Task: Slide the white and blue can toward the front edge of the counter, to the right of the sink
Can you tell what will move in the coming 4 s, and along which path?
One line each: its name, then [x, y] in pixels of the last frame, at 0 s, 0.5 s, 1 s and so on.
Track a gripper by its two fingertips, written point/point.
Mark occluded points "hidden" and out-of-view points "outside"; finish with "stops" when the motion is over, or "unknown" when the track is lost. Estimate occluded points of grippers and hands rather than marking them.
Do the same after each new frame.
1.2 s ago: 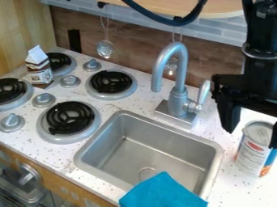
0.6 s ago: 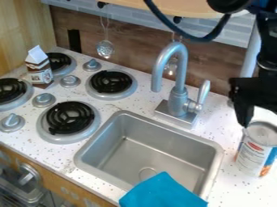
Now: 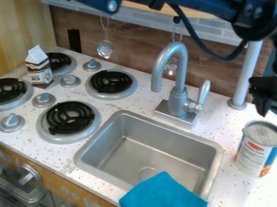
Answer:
white and blue can: [257, 149] [257, 149] [257, 149] [256, 151] [255, 158] [254, 170] [250, 180] [243, 190] [237, 195]
black robot gripper: [263, 117]/[275, 131] [263, 110]/[275, 123] [265, 113]/[275, 126] [256, 124]/[275, 138] [250, 135]/[275, 150] [250, 144]/[275, 161] [247, 152]/[275, 171] [239, 160]/[272, 180] [234, 163]/[267, 185]

